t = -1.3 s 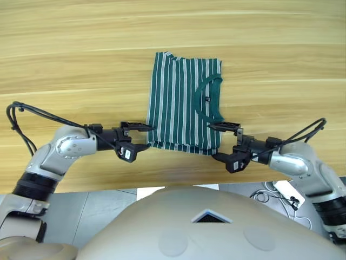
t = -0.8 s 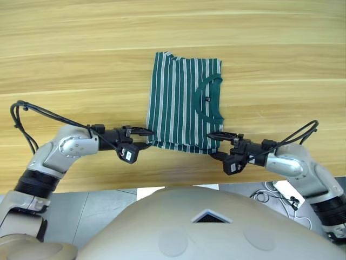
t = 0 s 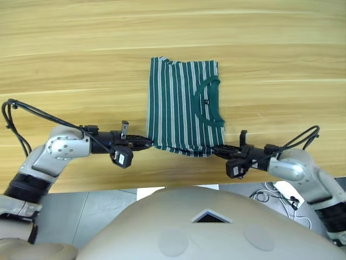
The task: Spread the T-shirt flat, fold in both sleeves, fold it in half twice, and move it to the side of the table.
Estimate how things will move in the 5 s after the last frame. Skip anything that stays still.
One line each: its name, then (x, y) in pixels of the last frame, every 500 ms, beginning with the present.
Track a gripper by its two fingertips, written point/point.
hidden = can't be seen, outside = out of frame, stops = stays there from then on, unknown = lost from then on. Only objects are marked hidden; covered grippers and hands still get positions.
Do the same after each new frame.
green striped T-shirt: (185, 107) (187, 112) (189, 94) (192, 88) (196, 89) (199, 89) (200, 89) (200, 89) (201, 88) (202, 87) (203, 86)
left gripper: (154, 142)/(153, 145) (151, 123)/(149, 127) (157, 80)/(156, 83) (160, 63)/(162, 71) (153, 44)/(159, 58) (157, 65)/(160, 80) (163, 67)/(165, 82) (167, 73)/(168, 87) (169, 75)/(169, 88) stops
right gripper: (212, 152)/(211, 148) (220, 136)/(220, 132) (222, 91)/(223, 87) (219, 93)/(220, 85) (234, 82)/(248, 61) (225, 57)/(252, 22) (203, 59)/(227, 23) (188, 59)/(209, 20) (182, 60)/(201, 24) (179, 62)/(195, 29) (231, 23)/(267, 5)

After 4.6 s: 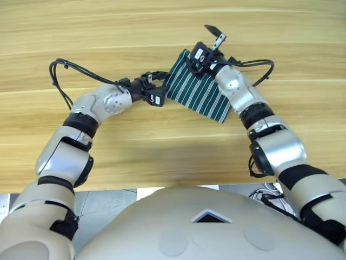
green striped T-shirt: (203, 86) (203, 86) (200, 83) (199, 83) (202, 79) (286, 92) (340, 107) stops
left gripper: (171, 74)/(169, 87) (170, 72)/(169, 86) (167, 69)/(167, 82) (157, 33)/(162, 49) (148, 5)/(159, 22) (63, 27)/(78, 26) (86, 37)/(100, 38) (95, 51)/(107, 50) (94, 56)/(105, 56) (98, 56)/(109, 60) (101, 55)/(110, 59)
right gripper: (186, 57)/(204, 25) (243, 15)/(282, 0) (193, 64)/(215, 30) (187, 58)/(210, 20) (185, 58)/(206, 19) (267, 80)/(285, 59) (286, 35)/(323, 30) (235, 30)/(273, 30) (226, 52)/(254, 51) (244, 55)/(269, 53) (251, 56)/(262, 55)

